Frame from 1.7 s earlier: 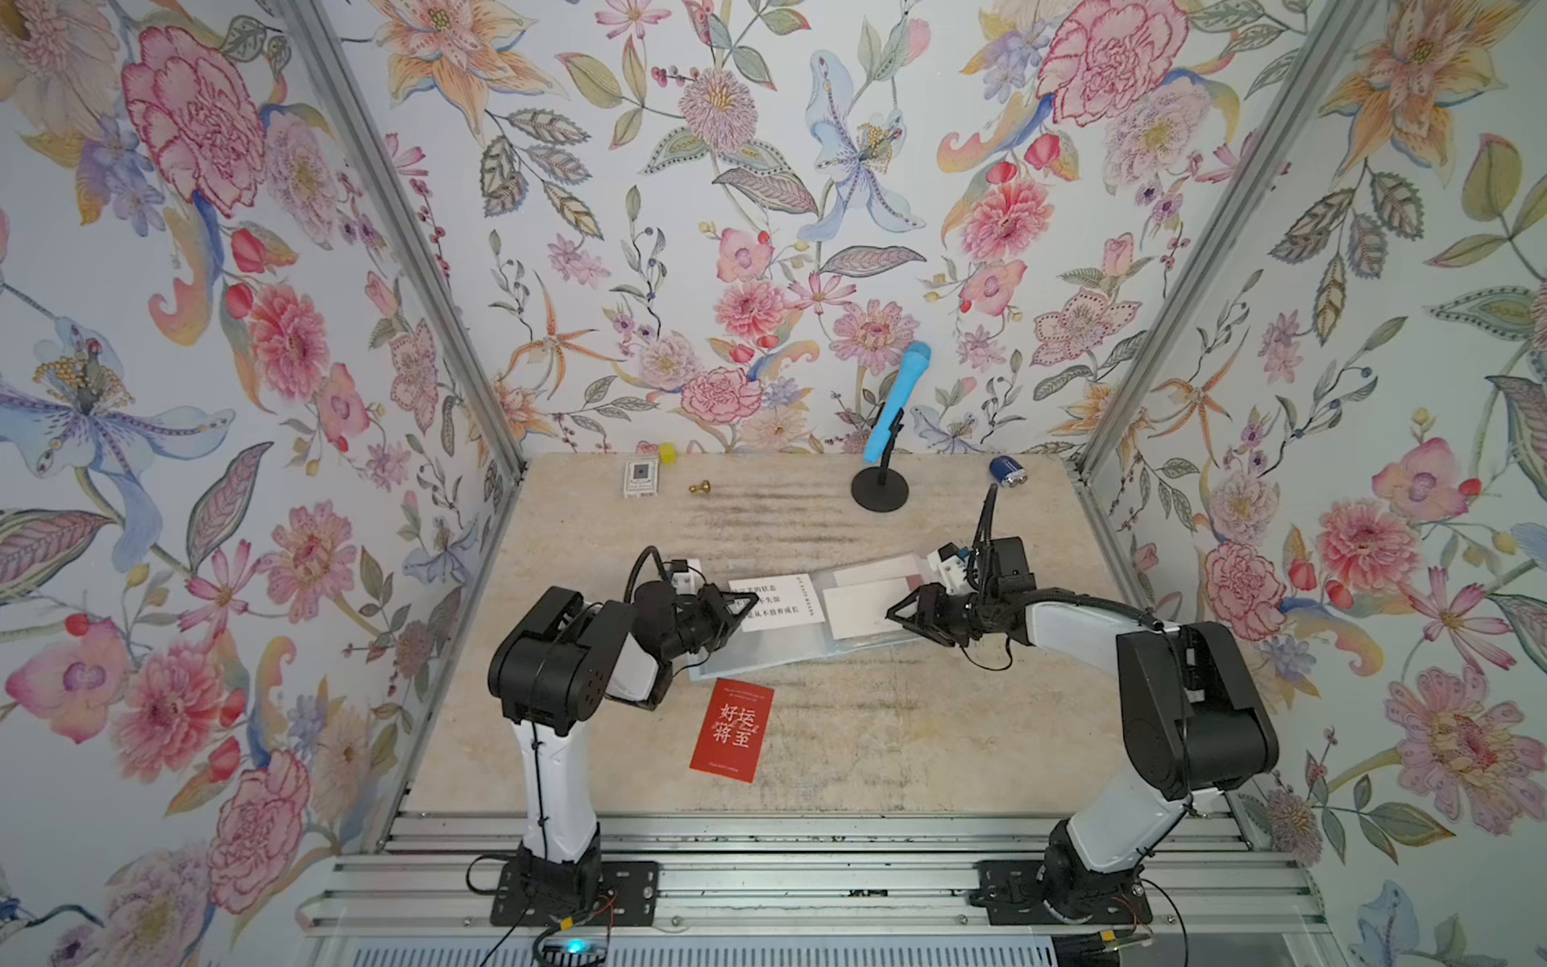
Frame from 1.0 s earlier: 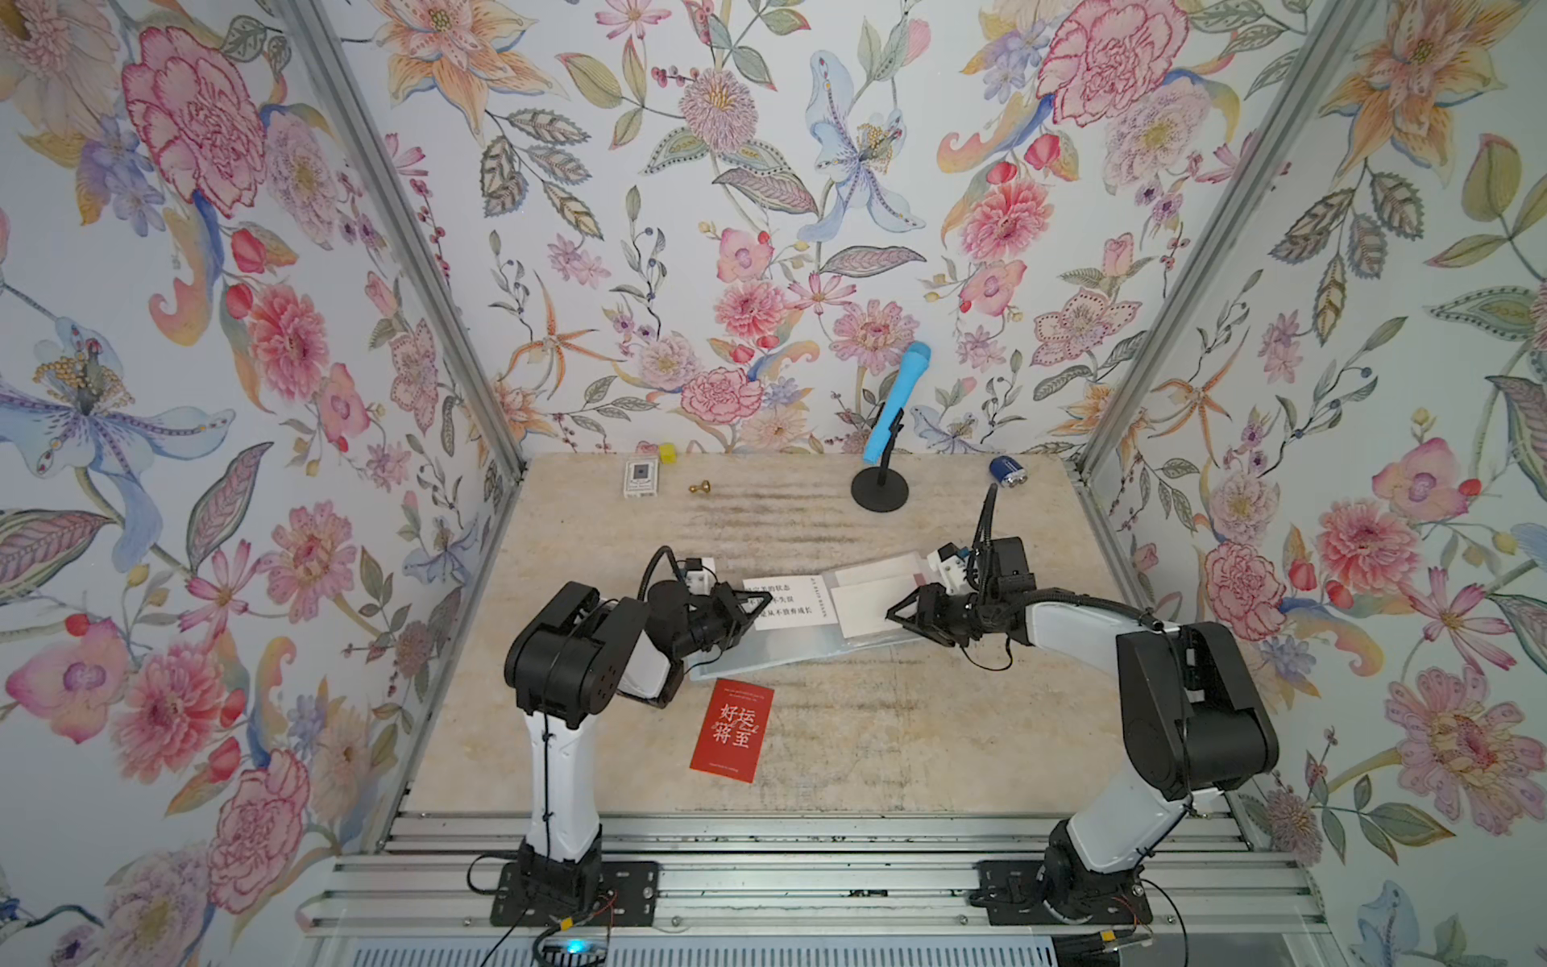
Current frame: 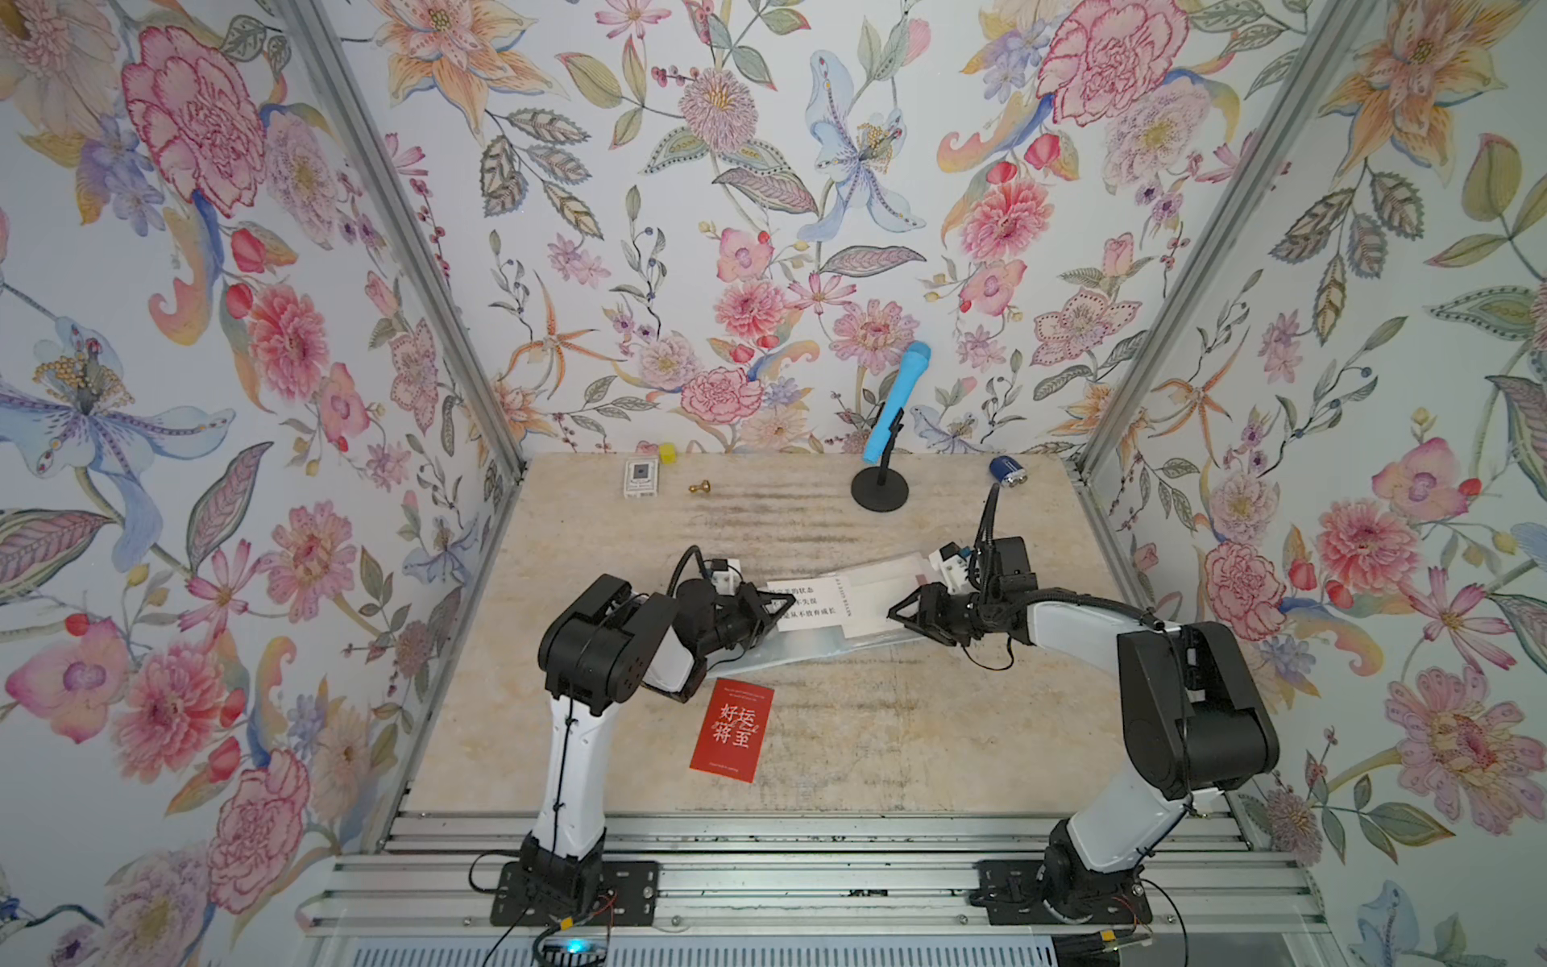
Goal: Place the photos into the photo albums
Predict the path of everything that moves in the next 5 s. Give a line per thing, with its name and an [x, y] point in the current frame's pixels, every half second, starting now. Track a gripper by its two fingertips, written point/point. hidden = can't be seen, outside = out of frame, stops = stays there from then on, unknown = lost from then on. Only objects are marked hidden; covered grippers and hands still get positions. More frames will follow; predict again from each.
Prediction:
white card with printed text: [805, 604] [822, 602] [839, 600] [858, 604] [864, 607] [870, 609] [884, 609] stops
robot's left gripper: [794, 599]/[794, 599] [817, 594]/[820, 589] [821, 595]/[836, 583] [843, 601]/[864, 590] [840, 602]/[871, 592] [838, 608]/[883, 600] [850, 608]/[900, 601] [843, 595]/[897, 599] [800, 599]/[853, 603] [716, 648]/[764, 634] [677, 677]/[722, 655]
robot's right gripper: [890, 613]/[905, 623] [890, 614]/[905, 623] [894, 614]/[908, 624] [901, 618]/[916, 628] [905, 619]/[920, 629] [918, 609]/[934, 619] [919, 609]/[935, 619] [920, 612]/[936, 622] [919, 616]/[937, 625] [825, 660]/[843, 659] [768, 704]/[787, 698]

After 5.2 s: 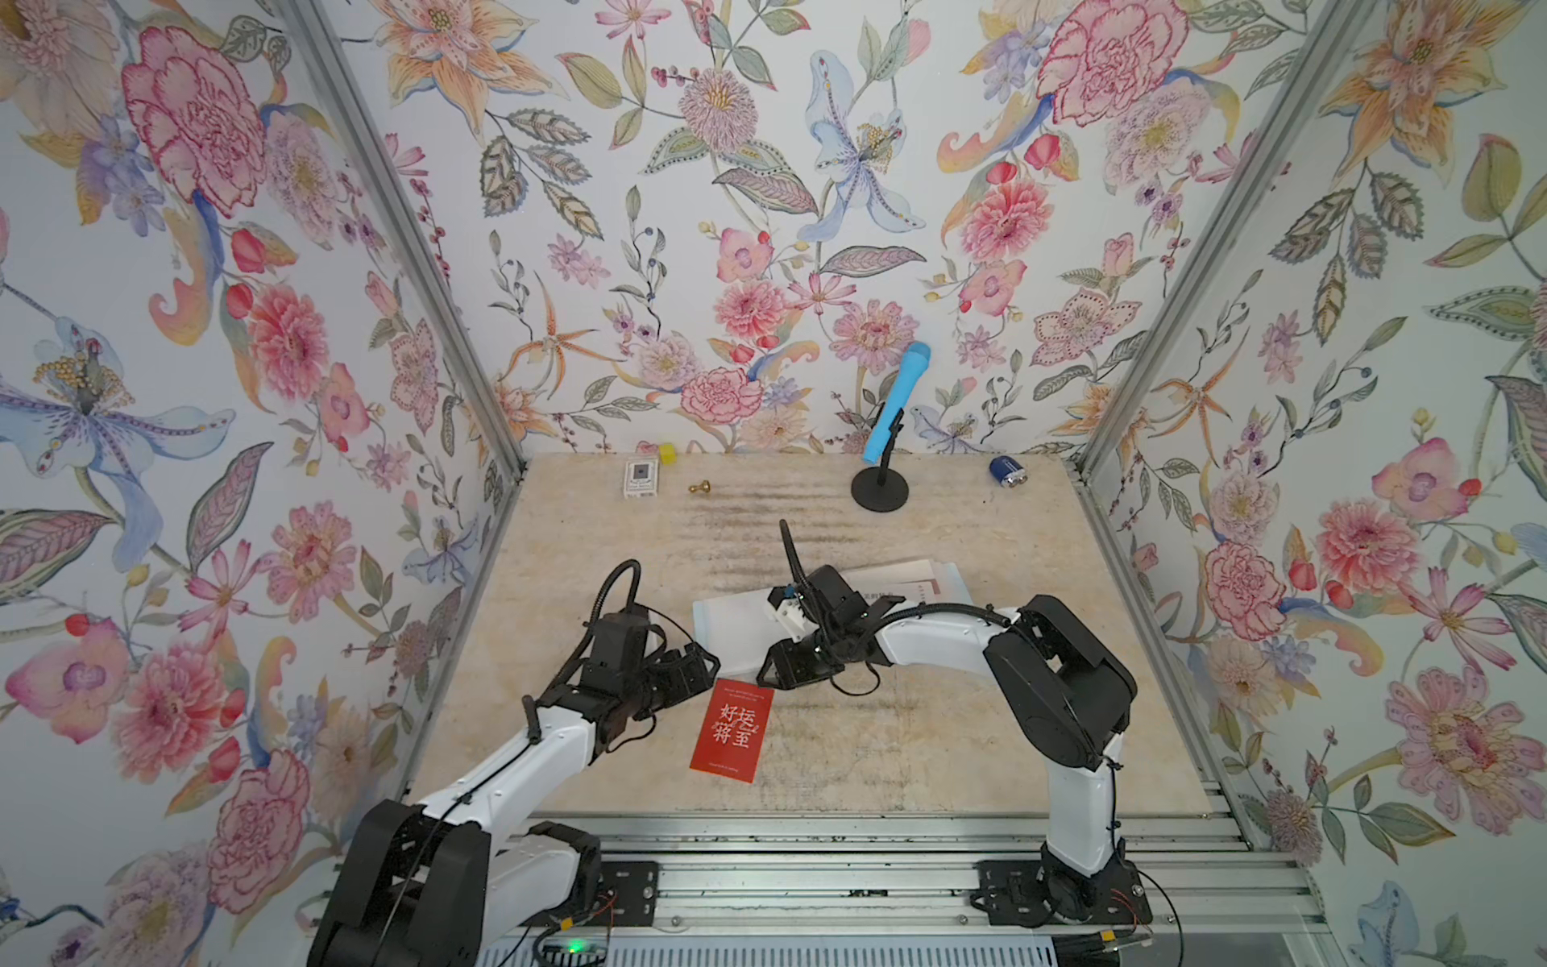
red card with Chinese characters: [732, 728] [732, 728] [732, 728] [731, 722] [738, 679] [744, 667] [747, 667] [752, 660] [751, 672] [749, 684] [752, 684]
robot's left gripper: [673, 685]/[717, 664] [678, 718]/[720, 694] [659, 683]/[698, 655] [639, 678]/[678, 648] [638, 680]/[676, 651] [648, 690]/[683, 665] [669, 706]/[706, 685] [692, 709]/[729, 688] [710, 691]/[744, 670] [689, 671]/[727, 652] [680, 697]/[719, 681]
robot's right gripper: [759, 681]/[777, 677] [750, 635]/[767, 633] [717, 748]/[732, 735] [707, 796]/[723, 781] [709, 713]/[727, 703] [761, 629]/[779, 627] [778, 639]/[797, 638] [760, 618]/[778, 616] [766, 646]/[783, 645] [787, 685]/[804, 686] [785, 666]/[803, 668]

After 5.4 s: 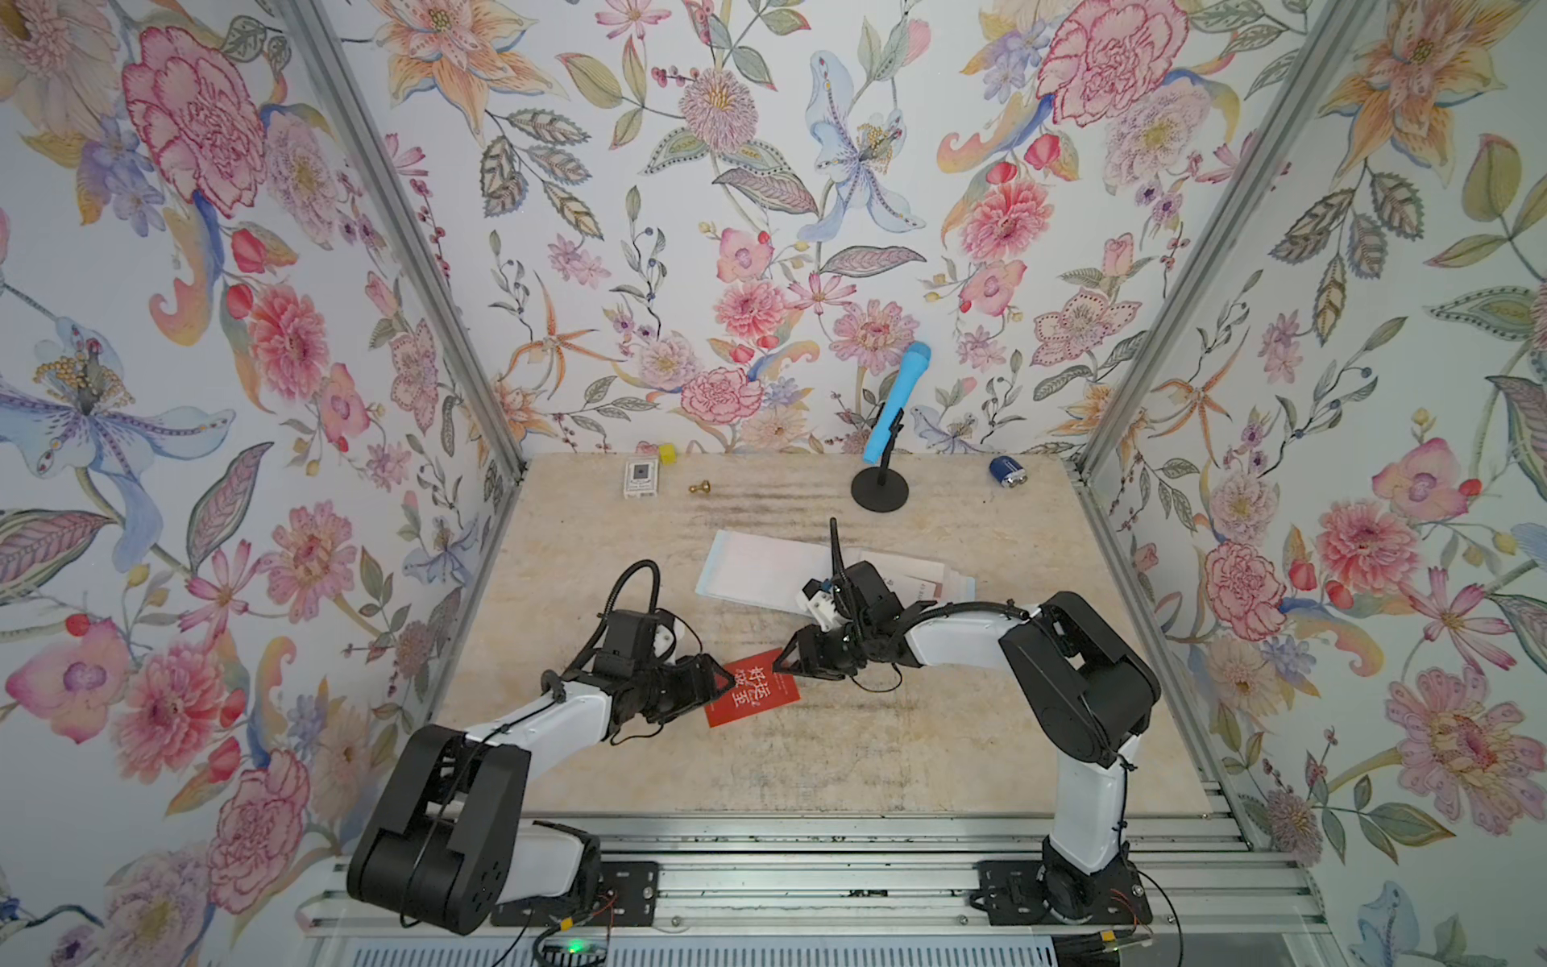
red card with Chinese characters: [752, 684] [757, 677] [757, 674] [765, 663] [797, 631] [846, 585] [877, 579] [867, 582] [849, 581] [826, 577] [797, 571]
robot's left gripper: [701, 699]/[734, 683] [708, 691]/[740, 676] [710, 686]/[741, 671] [706, 681]/[739, 666] [689, 649]/[722, 632] [688, 603]/[721, 587] [692, 577]/[724, 561] [696, 567]/[729, 552] [696, 573]/[728, 558] [696, 582]/[728, 568] [693, 588]/[725, 572]
robot's right gripper: [774, 667]/[790, 671] [770, 659]/[784, 665] [775, 656]/[784, 660] [795, 654]/[795, 654] [815, 622]/[816, 622] [876, 578]/[876, 578] [908, 579]/[908, 579] [897, 586]/[897, 586] [879, 583]/[879, 583] [855, 581]/[856, 581] [827, 573]/[831, 575]

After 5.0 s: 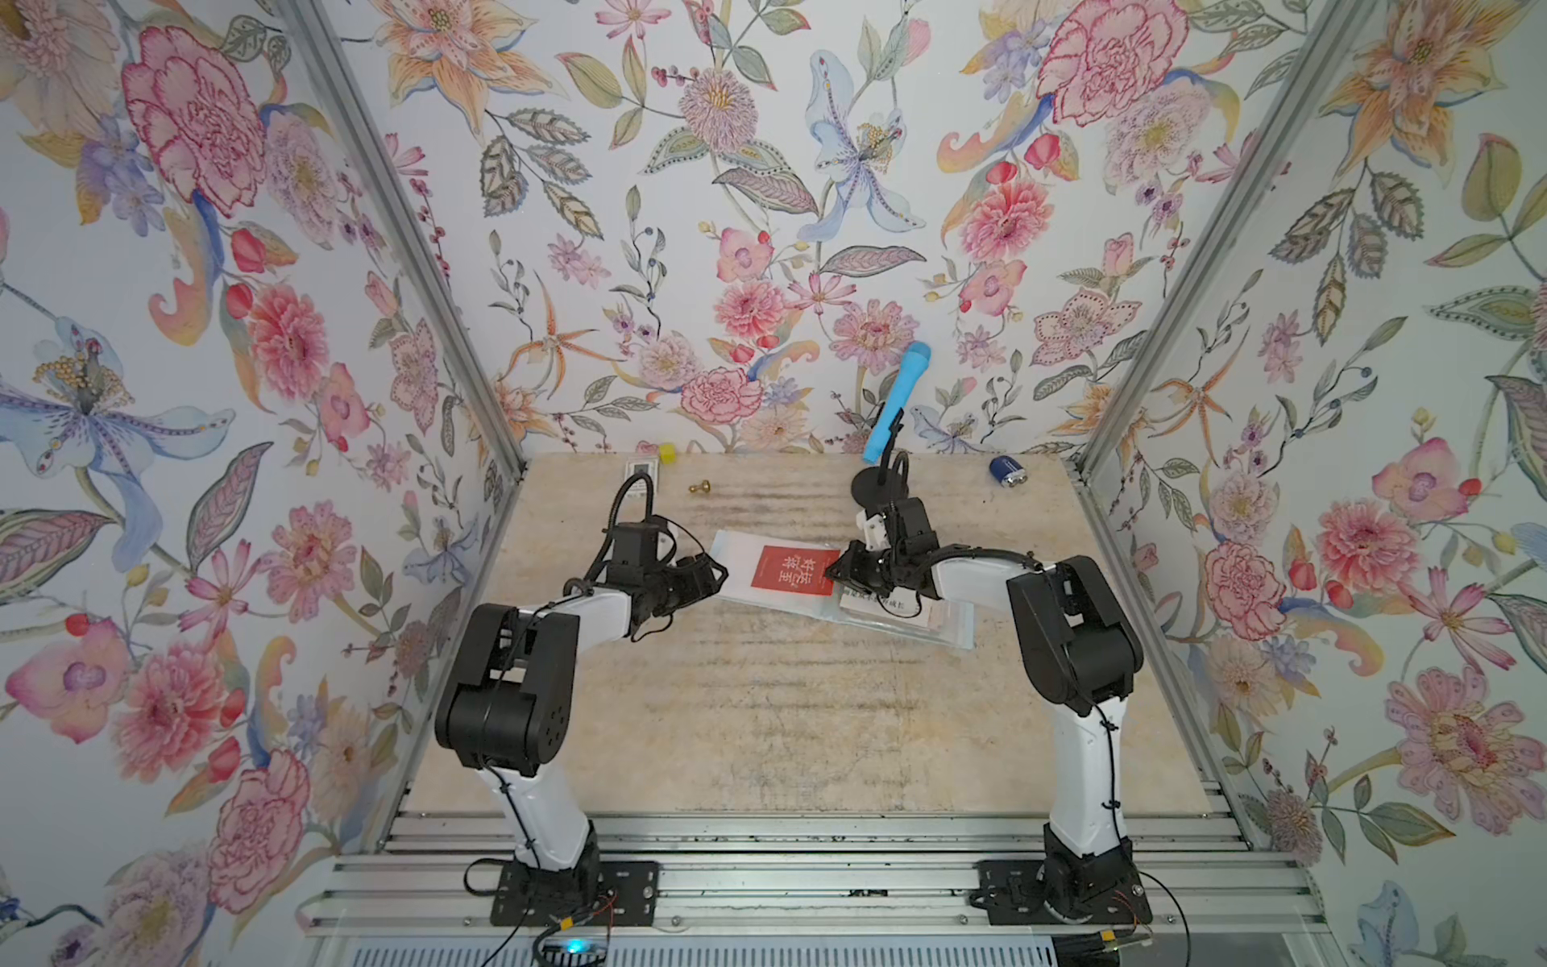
robot's left gripper: [693, 588]/[725, 572] [692, 585]/[725, 570] [710, 569]/[743, 557] [820, 558]/[854, 557] [833, 586]/[868, 587] stops
robot's right gripper: [825, 572]/[829, 574] [812, 571]/[825, 577] [864, 569]/[880, 577] [967, 612]/[985, 630] [954, 608]/[969, 624] [953, 594]/[964, 611] [939, 559]/[944, 573] [890, 521]/[895, 531] [946, 543]/[958, 559] [956, 599]/[971, 616] [950, 594]/[961, 611]

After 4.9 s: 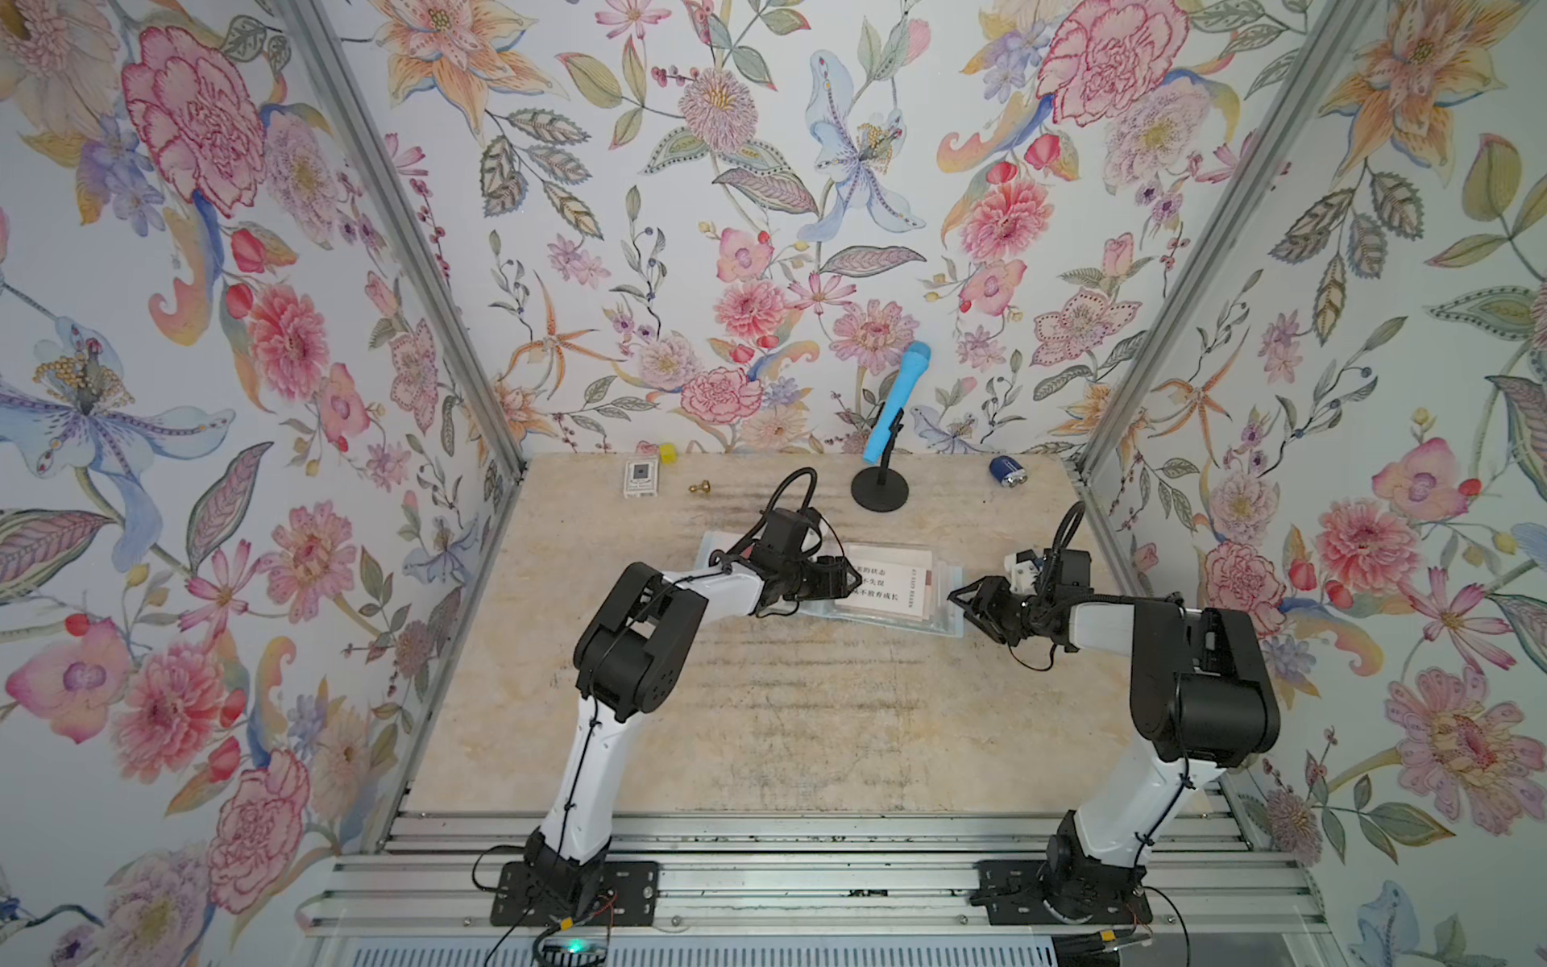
white card with printed text: [875, 585] [875, 585] [875, 585] [874, 584] [871, 578] [872, 571] [892, 580] [926, 594] [911, 590] hidden hidden
translucent photo album: [829, 580] [829, 580] [829, 580] [826, 579] [824, 573] [826, 569] [848, 578] [880, 594] [865, 592] [834, 595] [822, 600]
robot's left gripper: [830, 584]/[861, 581] [829, 582]/[861, 579] [829, 583]/[861, 580] [829, 582]/[860, 579] [827, 580]/[859, 577] [829, 581]/[861, 578] [840, 593]/[872, 591] [824, 591]/[858, 589] [782, 607]/[815, 602] [752, 603]/[785, 596] [698, 579]/[733, 569]
robot's right gripper: [949, 596]/[963, 613] [937, 561]/[944, 576] [959, 599]/[974, 617] [944, 610]/[959, 628] [940, 585]/[947, 601] [915, 572]/[919, 586] [932, 581]/[934, 584] [969, 589]/[974, 592] [937, 579]/[943, 579] [845, 573]/[868, 569] [806, 589]/[834, 581]

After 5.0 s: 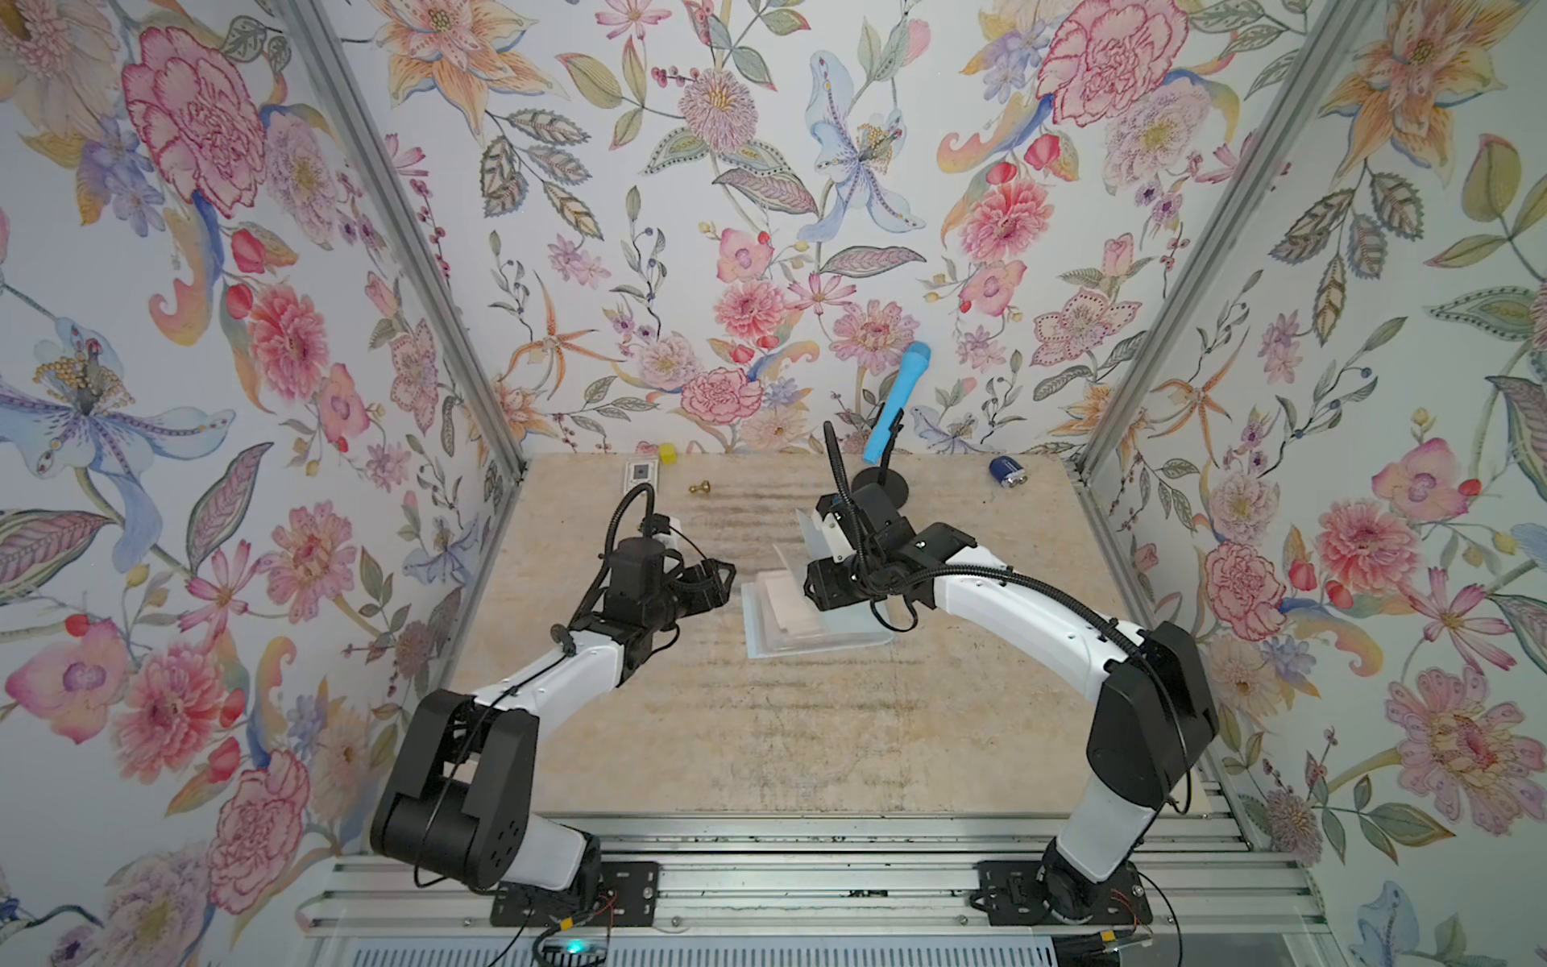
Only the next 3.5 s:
robot's left gripper: [698, 579]/[733, 569] [639, 579]/[680, 565] [600, 579]/[647, 562] [547, 608]/[603, 581] [509, 627]/[571, 596] [523, 623]/[589, 606] [533, 612]/[598, 600] [533, 607]/[598, 597]
robot's right gripper: [806, 589]/[834, 581] [818, 577]/[854, 569] [871, 561]/[909, 558] [986, 567]/[1025, 580] [1029, 606]/[1089, 627] [1016, 606]/[1076, 620] [995, 602]/[1055, 608] [988, 598]/[1048, 601]

